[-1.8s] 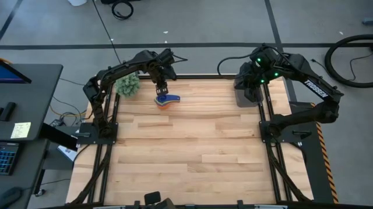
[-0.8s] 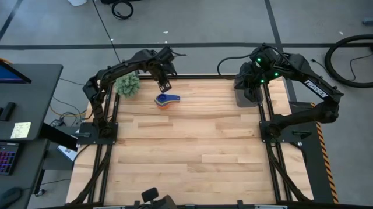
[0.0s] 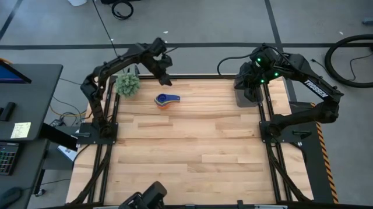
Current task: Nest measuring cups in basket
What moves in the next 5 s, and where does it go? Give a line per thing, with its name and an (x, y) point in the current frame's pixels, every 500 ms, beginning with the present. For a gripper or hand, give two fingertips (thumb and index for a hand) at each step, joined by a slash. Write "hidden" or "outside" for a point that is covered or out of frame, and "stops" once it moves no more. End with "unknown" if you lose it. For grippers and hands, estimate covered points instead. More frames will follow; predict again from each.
hand on the left: outside outside outside (131, 206)/(136, 199) (131, 203)/(137, 196) (133, 200)/(139, 191) (134, 199)/(139, 190) (134, 198)/(140, 190) (134, 200)/(140, 192) (136, 200)/(142, 191) (137, 199)/(142, 190)
robot's left gripper: (170, 83)/(172, 86) (167, 83)/(170, 87) (163, 83)/(167, 87) (161, 82)/(166, 90) (159, 83)/(163, 91) (161, 85)/(163, 93) (160, 86)/(163, 94) (159, 87)/(162, 94) (159, 87)/(163, 95) (161, 89)/(163, 97) (161, 90)/(163, 98)

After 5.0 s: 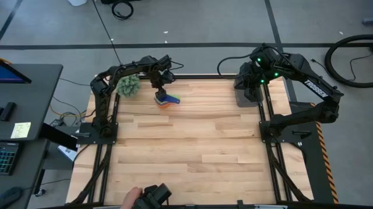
small blue measuring cup: (167, 99) (167, 99) (167, 99) (167, 99) (167, 99) (167, 99) (168, 93) (163, 92) (163, 88) stops
nested green, purple and orange measuring cups: (166, 101) (166, 101) (166, 101) (166, 101) (166, 101) (166, 101) (167, 99) (168, 109) stops
hand on the left: (137, 199)/(142, 190) (138, 199)/(143, 189) (139, 199)/(144, 189) (139, 199)/(145, 189) (140, 199)/(146, 189) (140, 201)/(145, 193) (139, 203)/(144, 195) (139, 204)/(144, 197) (139, 205)/(143, 198) outside outside
robot's left gripper: (161, 90)/(163, 98) (162, 89)/(164, 97) (162, 89)/(164, 97) (163, 89)/(164, 97) (162, 90)/(164, 98) (163, 92)/(164, 97) (163, 93)/(164, 94) (163, 93)/(163, 94) (165, 92)/(165, 92) (168, 90)/(168, 91) (173, 87)/(173, 87)

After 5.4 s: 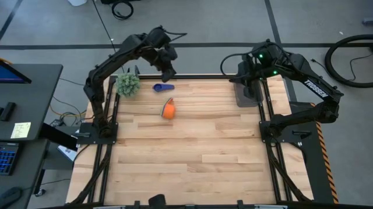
robot's left gripper: (176, 74)/(176, 74) (158, 74)/(158, 74) (145, 91)/(145, 91) (148, 98)/(148, 98) (149, 97)/(149, 97) (153, 104)/(153, 104) (155, 108)/(155, 108) (160, 110)/(160, 110) (162, 113)/(162, 113) (164, 114)/(165, 114) (165, 115)/(165, 115)
robot's right gripper: (229, 83)/(229, 82) (222, 73)/(222, 72) (210, 80)/(210, 79) (194, 81)/(194, 80) (189, 88)/(190, 87) (188, 90)/(188, 86) (180, 102)/(181, 99) (177, 110)/(179, 108) (177, 113)/(179, 111) (175, 114)/(178, 113) (171, 117)/(174, 116)

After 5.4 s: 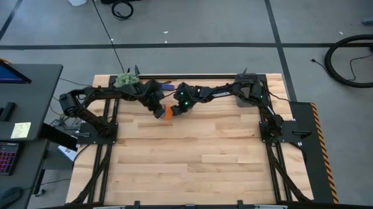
robot's left gripper: (165, 113)/(165, 113) (165, 114)/(166, 114) (167, 117)/(167, 117) (167, 116)/(167, 116) (169, 114)/(169, 114) (170, 112)/(170, 112) (174, 111)/(174, 111) (174, 111)/(174, 111) (172, 103)/(172, 103) (158, 91)/(158, 91) (156, 88)/(156, 88)
robot's right gripper: (171, 115)/(173, 114) (171, 115)/(173, 114) (172, 116)/(174, 114) (175, 115)/(177, 114) (175, 117)/(177, 116) (174, 120)/(176, 118) (177, 120)/(179, 118) (183, 121)/(184, 119) (195, 115)/(197, 113) (190, 104)/(191, 101) (177, 87)/(177, 81)

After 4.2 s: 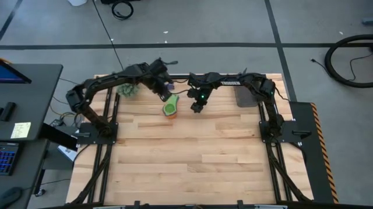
hand on the right: outside outside (194, 207)/(196, 200) (198, 207)/(200, 199) (203, 207)/(205, 199) outside outside outside outside (212, 207)/(214, 201) outside
robot's left gripper: (168, 95)/(169, 95) (156, 90)/(156, 90) (154, 87)/(154, 87) (155, 83)/(156, 84) (156, 81)/(158, 84) (157, 80)/(160, 82) (159, 83)/(161, 84) (159, 83)/(162, 84) (160, 85)/(162, 86) (156, 90)/(158, 92) (150, 89)/(152, 91)
robot's right gripper: (195, 113)/(196, 111) (185, 94)/(186, 90) (176, 87)/(177, 81) (176, 87)/(177, 81) (180, 79)/(181, 73) (182, 85)/(182, 79) (182, 92)/(182, 87) (183, 92)/(183, 87) (187, 96)/(188, 91) (193, 90)/(194, 85) (199, 85)/(201, 80)

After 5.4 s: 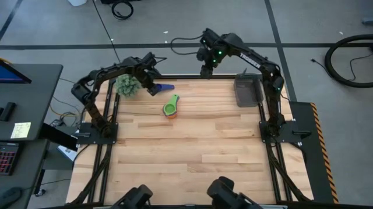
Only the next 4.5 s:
robot's left gripper: (153, 90)/(155, 92) (156, 89)/(158, 92) (156, 89)/(158, 92) (157, 90)/(158, 93) (157, 89)/(158, 92) (158, 90)/(158, 91) (156, 93)/(156, 93) (154, 88)/(155, 88) (159, 97)/(159, 98) (173, 109)/(173, 109)
robot's right gripper: (201, 75)/(203, 70) (201, 72)/(203, 68) (201, 72)/(203, 68) (201, 72)/(203, 68) (201, 72)/(203, 68) (201, 72)/(203, 68) (201, 72)/(203, 68) (205, 70)/(207, 66) (212, 65)/(215, 61) (215, 64)/(217, 60)

